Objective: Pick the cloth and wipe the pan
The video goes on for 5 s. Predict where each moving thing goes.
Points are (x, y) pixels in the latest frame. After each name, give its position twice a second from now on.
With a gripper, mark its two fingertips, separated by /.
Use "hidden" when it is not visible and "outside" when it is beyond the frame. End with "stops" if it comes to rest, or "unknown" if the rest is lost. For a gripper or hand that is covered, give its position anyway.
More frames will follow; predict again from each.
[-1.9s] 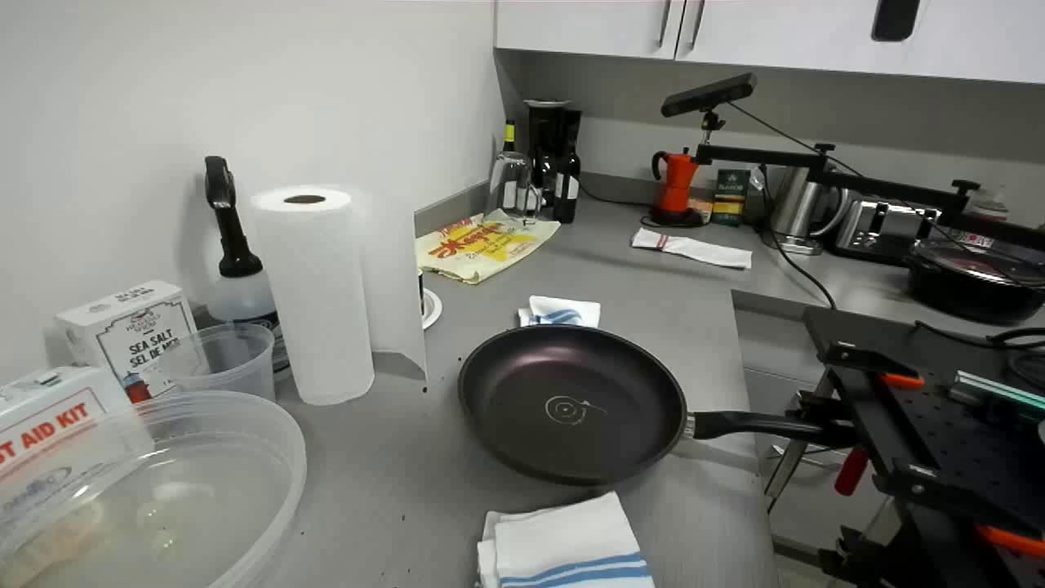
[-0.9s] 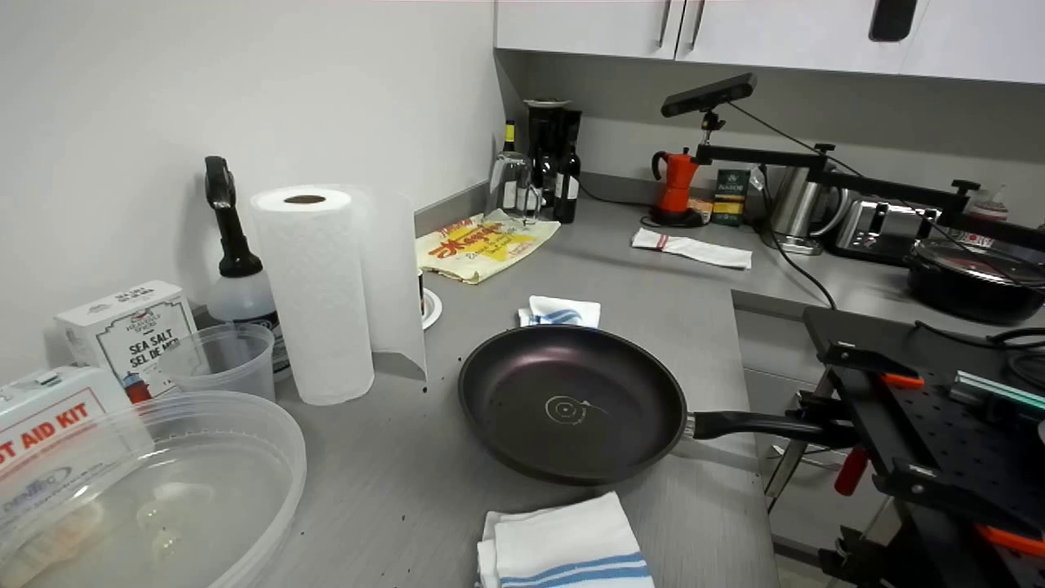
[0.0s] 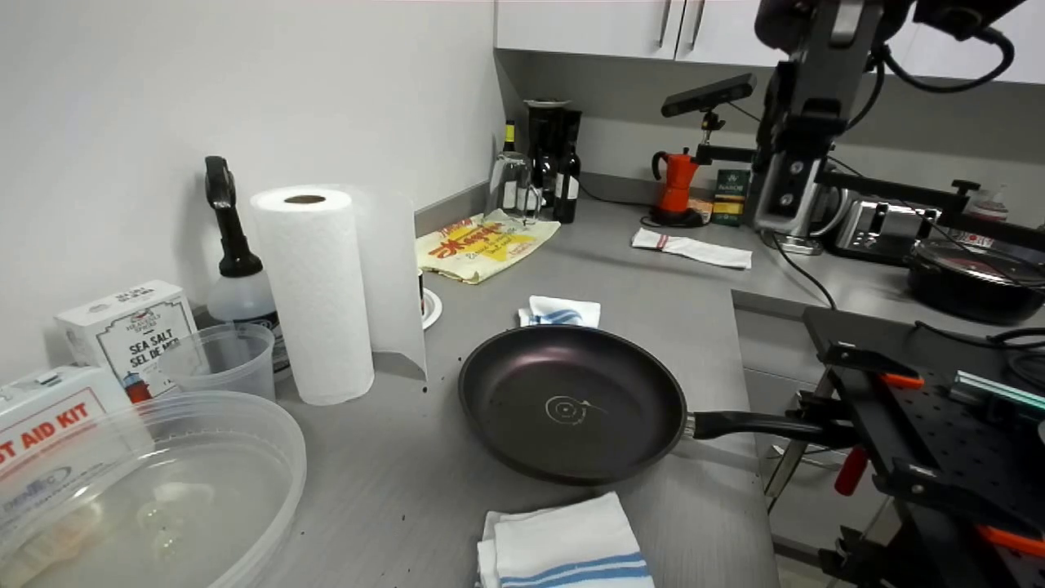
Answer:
gripper: (751, 225)/(769, 227) (711, 343)/(707, 392) (677, 424)/(663, 504) (622, 466)/(582, 547) (601, 494)/(552, 569) (596, 521)/outside (585, 547)/outside (576, 540)/outside (567, 534)/outside (566, 541)/outside (566, 551)/outside

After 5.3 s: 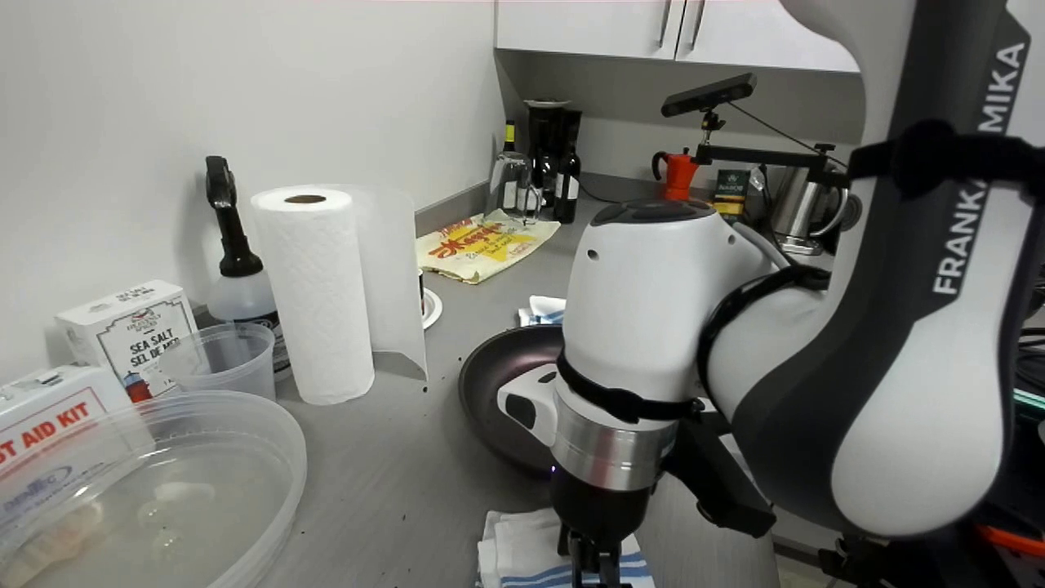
white cloth with blue stripes: (565, 560) (565, 561) (564, 563) (561, 565) (559, 563) (558, 559) (556, 547) (540, 466) (547, 374) (544, 313) (531, 307)
gripper: (566, 557)/outside (568, 568)/outside outside outside outside outside (563, 579)/outside (546, 444)/(545, 451) (558, 346)/(556, 351) (554, 288)/(551, 291) (545, 281)/(542, 284)

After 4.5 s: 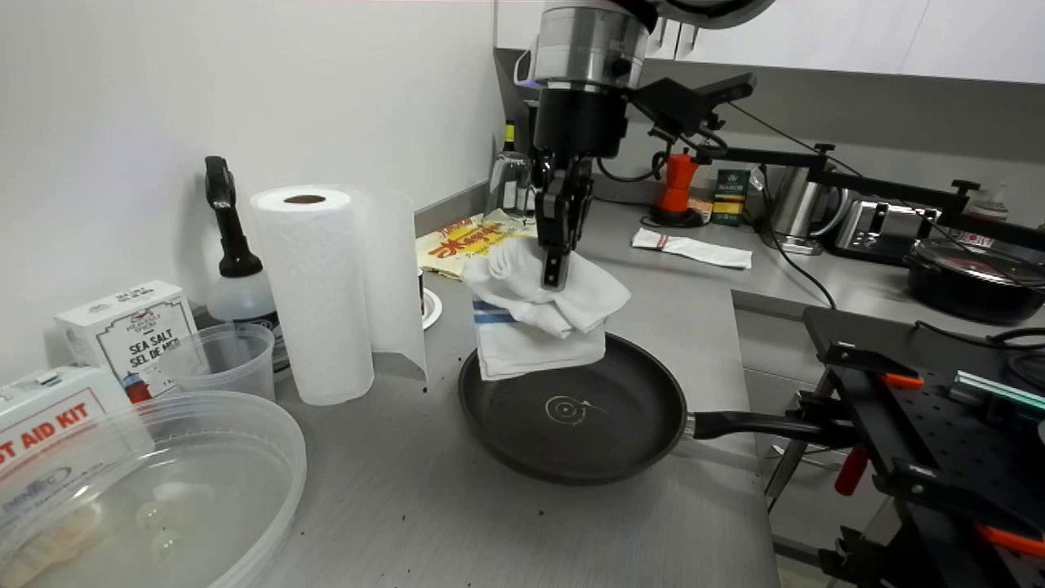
white cloth with blue stripes: (544, 309) (530, 307) (526, 306) (534, 311) (539, 325) (534, 345) (534, 368) (540, 394) (545, 415) (548, 428) (556, 437)
gripper: (553, 287)/(551, 290) (544, 281)/(541, 284) (535, 278)/(531, 281) (544, 281)/(541, 283) (554, 302)/(551, 305) (542, 323)/(539, 326) (543, 348)/(540, 351) (551, 377)/(548, 381) (552, 405)/(548, 408) (554, 417)/(550, 421) (563, 439)/(559, 443)

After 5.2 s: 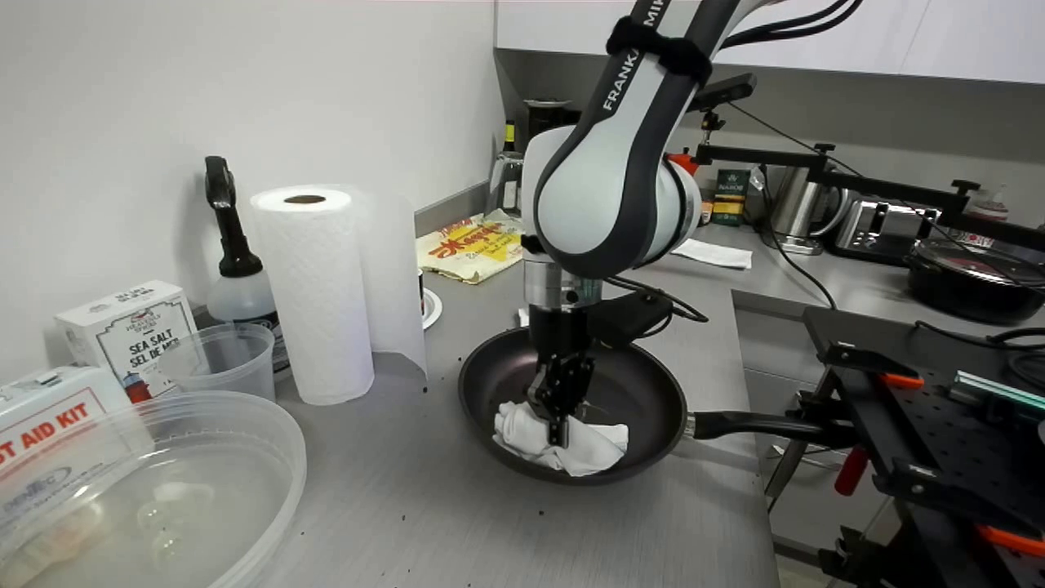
white cloth with blue stripes: (558, 439) (560, 438) (556, 401) (552, 363) (536, 337) (508, 323) (481, 343) (462, 374) (483, 450) (502, 510) (511, 541)
gripper: (564, 442)/(560, 445) (567, 441)/(563, 445) (558, 405)/(555, 409) (556, 362)/(553, 366) (550, 339)/(547, 343) (516, 310)/(513, 314) (482, 286)/(478, 289) (480, 337)/(474, 339) (505, 410)/(500, 414) (519, 498)/(516, 507) (521, 523)/(520, 533)

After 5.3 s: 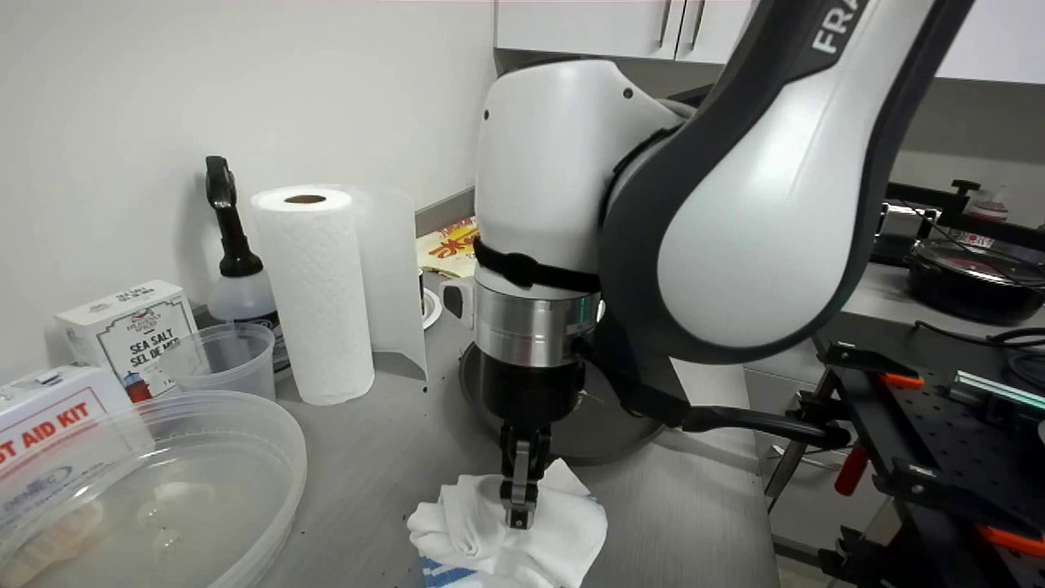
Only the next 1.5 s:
white cloth with blue stripes: (508, 536) (523, 546) (528, 555) (532, 563)
gripper: (518, 514)/(517, 524) (532, 531)/(531, 541) (536, 528)/(533, 564) (569, 495)/(568, 579)

